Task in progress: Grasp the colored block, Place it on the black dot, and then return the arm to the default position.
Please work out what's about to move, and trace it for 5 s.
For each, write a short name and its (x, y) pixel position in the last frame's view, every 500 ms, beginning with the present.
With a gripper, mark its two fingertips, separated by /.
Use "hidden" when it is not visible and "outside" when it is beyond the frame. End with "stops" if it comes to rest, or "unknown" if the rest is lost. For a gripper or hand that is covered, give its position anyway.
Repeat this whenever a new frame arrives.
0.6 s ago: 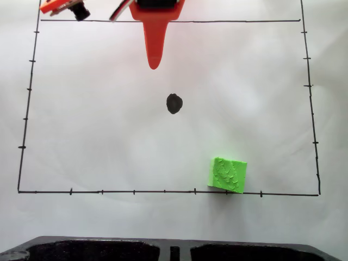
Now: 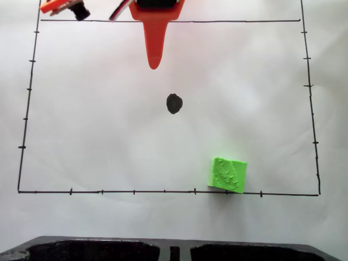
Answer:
gripper: (155, 76)/(155, 76) (157, 76)/(157, 76) (163, 73)/(163, 73) (188, 101)/(188, 101) (211, 136)/(210, 136) (238, 163)/(235, 174) (230, 153)/(214, 196) (232, 151)/(218, 200) (230, 158)/(218, 205) (231, 163)/(223, 195) (231, 166)/(226, 185)

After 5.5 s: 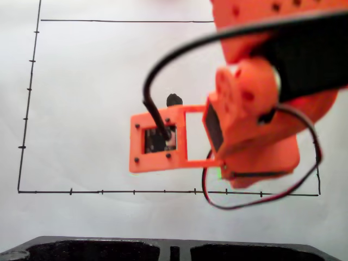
green block: (239, 163) (203, 120) (181, 97) (175, 96) stops
gripper: (236, 154)/(235, 175) (195, 103)/(193, 124) (181, 81)/(181, 100) (175, 88)/(175, 108) (175, 81)/(177, 130) (172, 57)/(178, 120) (165, 35)/(164, 56) (154, 59)/(153, 59) (150, 77)/(150, 77) (158, 80)/(158, 80) (160, 76)/(160, 76)

